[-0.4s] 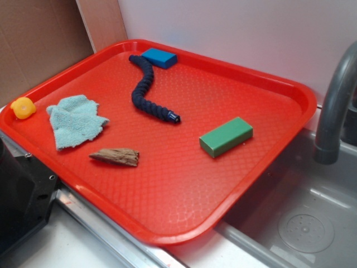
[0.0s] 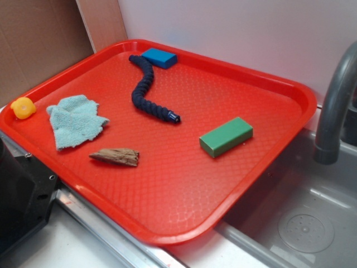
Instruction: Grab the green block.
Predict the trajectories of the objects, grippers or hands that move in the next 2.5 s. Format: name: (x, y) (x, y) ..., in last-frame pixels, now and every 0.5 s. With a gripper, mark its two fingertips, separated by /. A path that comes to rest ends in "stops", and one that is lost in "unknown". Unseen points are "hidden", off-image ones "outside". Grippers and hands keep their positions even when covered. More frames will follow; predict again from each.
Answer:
green block: (226, 137) (226, 137) (226, 137) (222, 138) (201, 144) (137, 75)
black robot gripper: outside outside (193, 99)/(225, 129) (206, 129)/(237, 159) (189, 142)/(213, 167) (124, 75)/(151, 92)

